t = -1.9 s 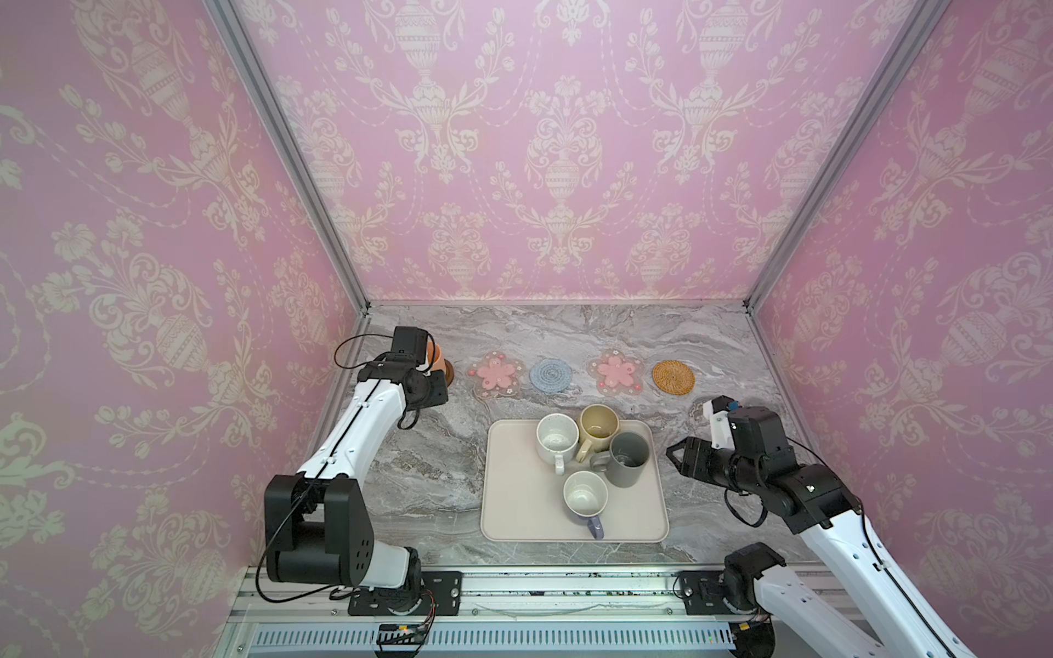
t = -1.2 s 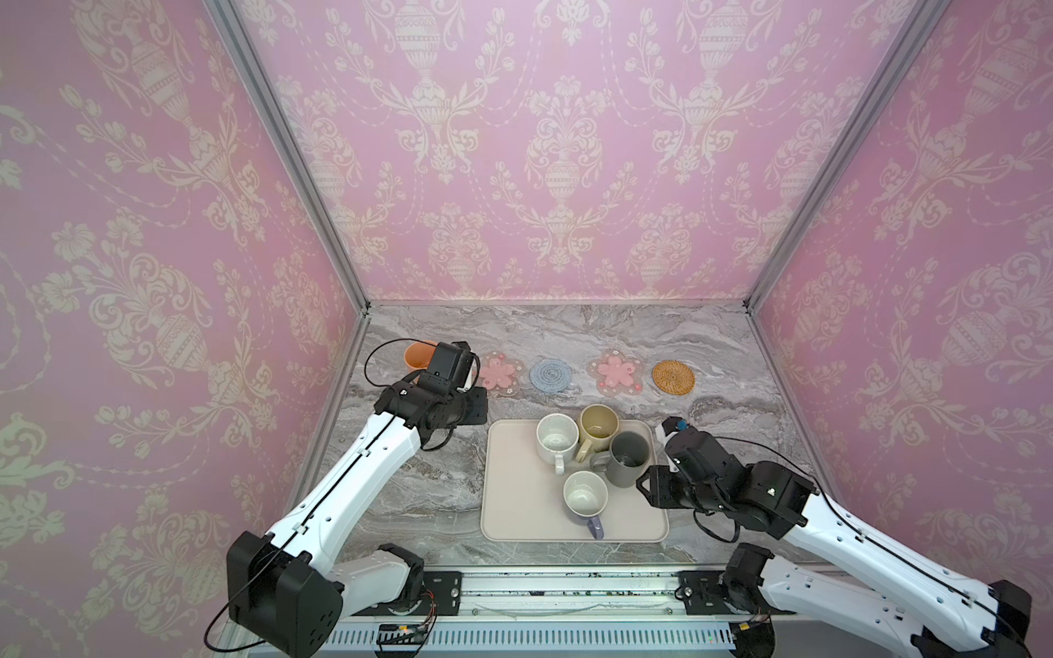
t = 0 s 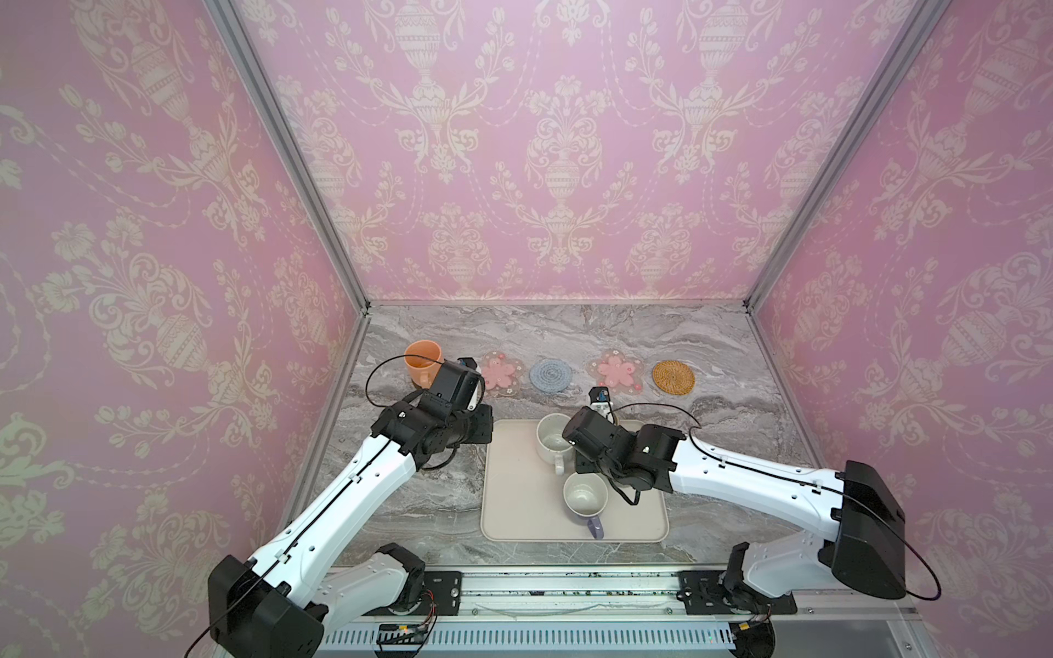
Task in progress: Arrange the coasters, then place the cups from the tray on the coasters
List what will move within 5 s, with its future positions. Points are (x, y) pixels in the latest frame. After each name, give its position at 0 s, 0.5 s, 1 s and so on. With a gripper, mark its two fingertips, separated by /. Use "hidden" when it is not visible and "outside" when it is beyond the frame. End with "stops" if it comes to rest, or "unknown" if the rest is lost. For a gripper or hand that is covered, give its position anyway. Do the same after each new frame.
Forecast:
robot's right gripper: (583, 445)/(591, 444) (587, 450)/(594, 449) (594, 458)/(601, 457) (614, 466)/(621, 466) (636, 481)/(644, 481) (642, 486)/(652, 486) (649, 485)/(673, 485) (646, 485)/(673, 484) (639, 484)/(656, 483) (645, 483)/(650, 483) (653, 482)/(659, 482)

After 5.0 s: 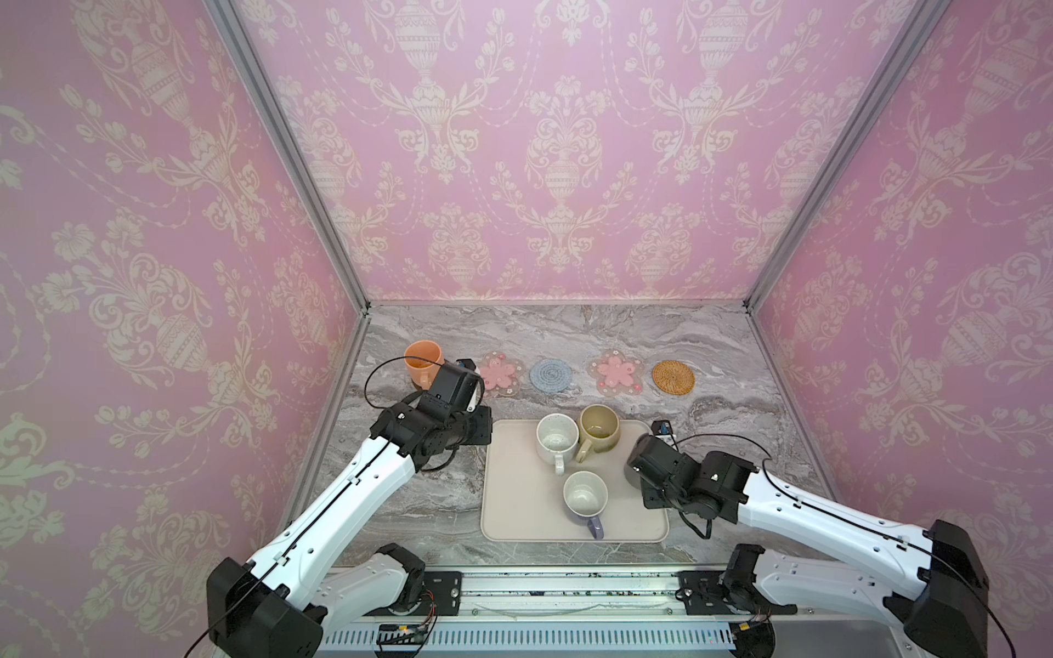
gray mug: (643, 462) (671, 444) (683, 421) (687, 396) (688, 375) (681, 359) stops
robot's left gripper: (478, 424)/(489, 424) (478, 426)/(489, 426) (482, 428)/(493, 428) (491, 411)/(502, 411) (496, 391)/(506, 391) (498, 380)/(508, 380) stops
robot's right gripper: (653, 482)/(659, 482) (678, 465)/(684, 465) (693, 444)/(699, 444) (693, 417)/(699, 417) (692, 393)/(697, 393) (686, 373)/(691, 374) (682, 373)/(687, 373) (683, 374)/(688, 373) (683, 375)/(688, 375) stops

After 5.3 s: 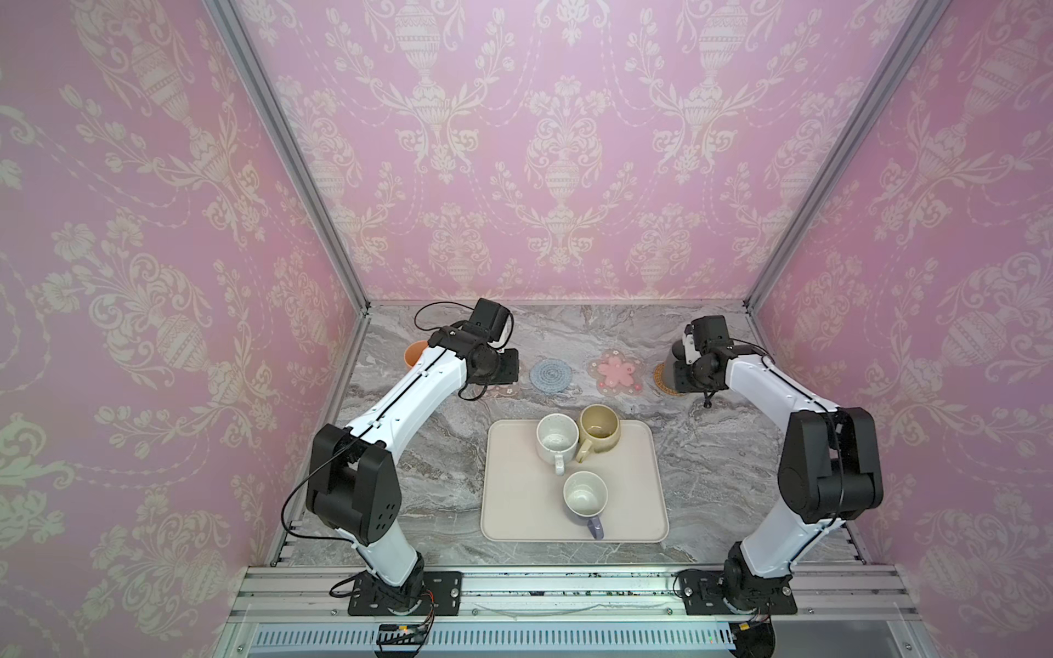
robot's left gripper: (502, 375)/(512, 375) (498, 389)/(510, 389) (490, 420)/(504, 421) (496, 440)/(511, 441) (515, 449)/(530, 451) (540, 466)/(555, 467) (554, 465)/(568, 466) (561, 469)/(575, 470) (562, 467)/(576, 466) (543, 468)/(557, 467) (528, 466)/(544, 468)
robot's right gripper: (678, 381)/(695, 381) (686, 386)/(706, 387) (680, 413)/(701, 413) (682, 435)/(704, 436) (664, 447)/(684, 447) (650, 450)/(670, 449) stops

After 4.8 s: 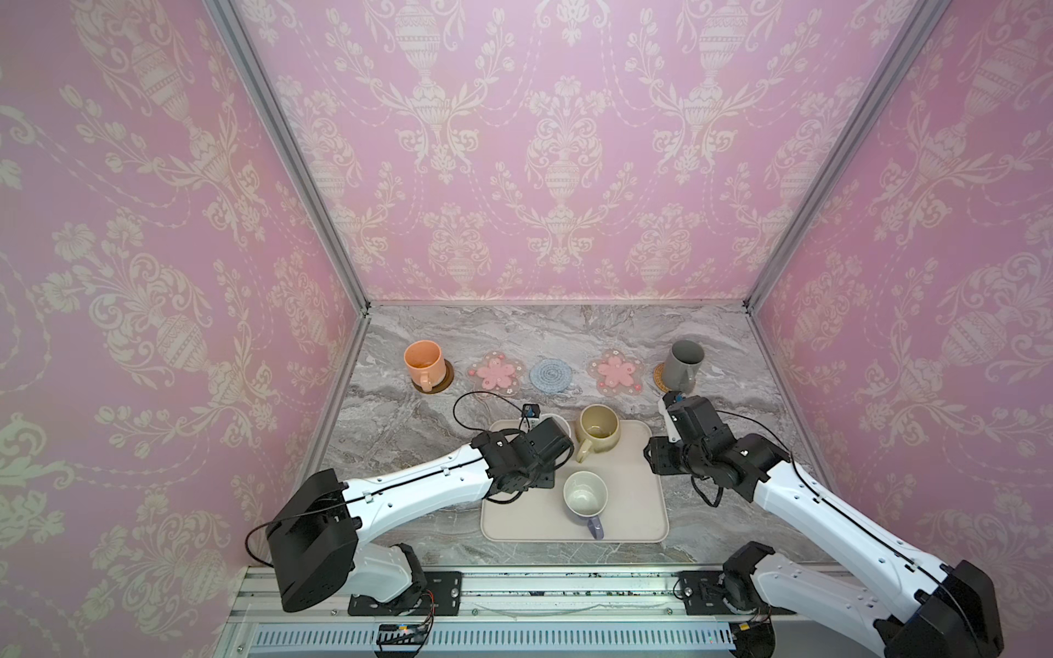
white mug: (553, 439) (555, 439) hidden hidden hidden hidden hidden hidden hidden (490, 360) (500, 358)
robot's left gripper: (529, 467)/(544, 468) (531, 468)/(547, 471) (537, 464)/(552, 467) (537, 463)/(551, 465) (540, 462)/(548, 463) (538, 462)/(546, 464) (528, 461)/(536, 463) (508, 444)/(516, 445) (486, 414)/(494, 415) (483, 389)/(491, 390) (496, 379)/(503, 380)

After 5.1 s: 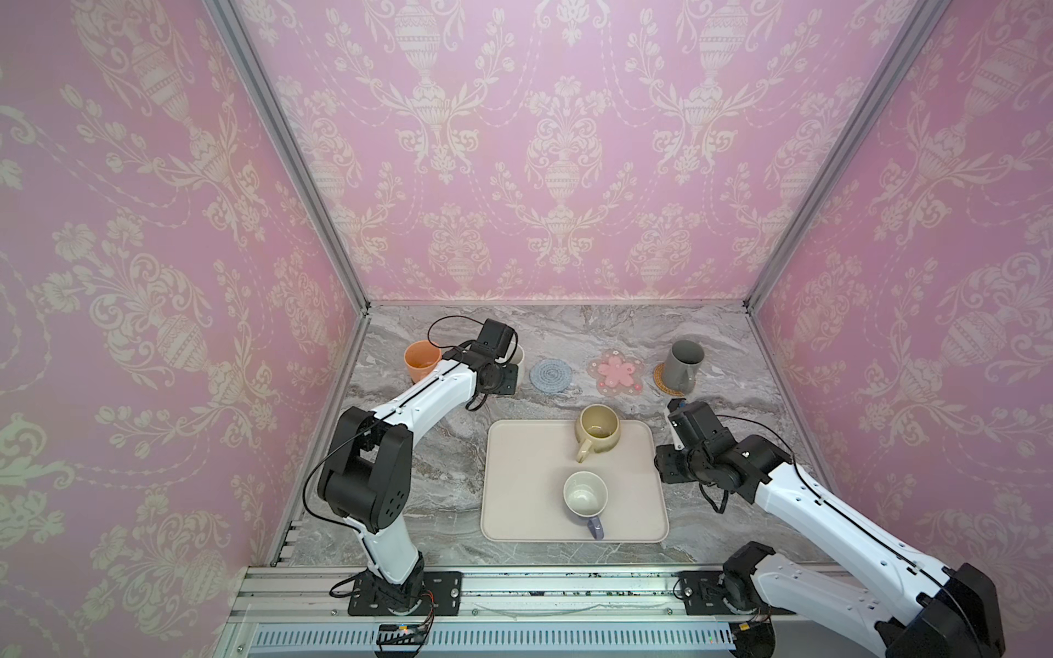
robot's left gripper: (498, 380)/(505, 381) (494, 370)/(501, 371) (489, 372)/(496, 372) (489, 374)/(495, 374) (485, 384)/(496, 384) (483, 383)/(495, 383) (479, 388)/(492, 387) (468, 401)/(482, 400) (474, 415)/(489, 415) (474, 424)/(486, 424) (482, 430)/(493, 430)
robot's right gripper: (655, 462)/(678, 460) (655, 460)/(678, 458) (654, 460)/(677, 458) (653, 460)/(676, 457) (651, 460)/(674, 457) (651, 457)/(674, 455) (652, 461)/(674, 460) (649, 474)/(671, 473) (632, 484)/(652, 481) (623, 497)/(641, 494) (614, 484)/(632, 480)

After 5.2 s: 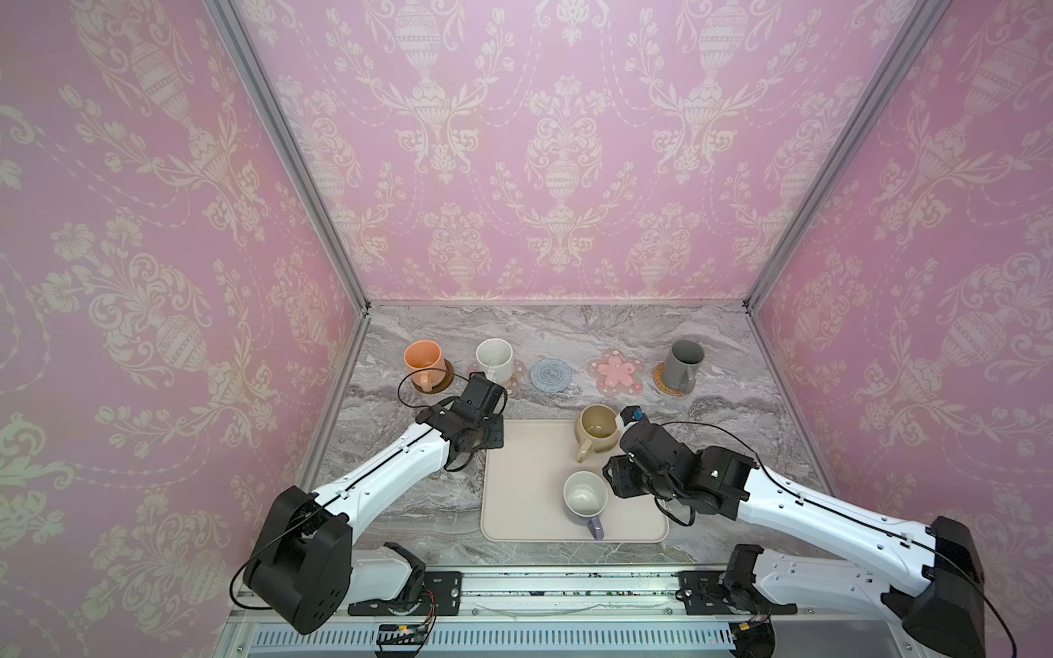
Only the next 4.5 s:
robot's right gripper: (604, 471)/(622, 468) (590, 459)/(607, 456) (578, 450)/(592, 448) (577, 449)/(589, 449) (589, 450)/(602, 450) (612, 456)/(624, 456) (635, 457)/(638, 458) (614, 464)/(630, 460) (604, 462)/(618, 458) (611, 465)/(617, 463)

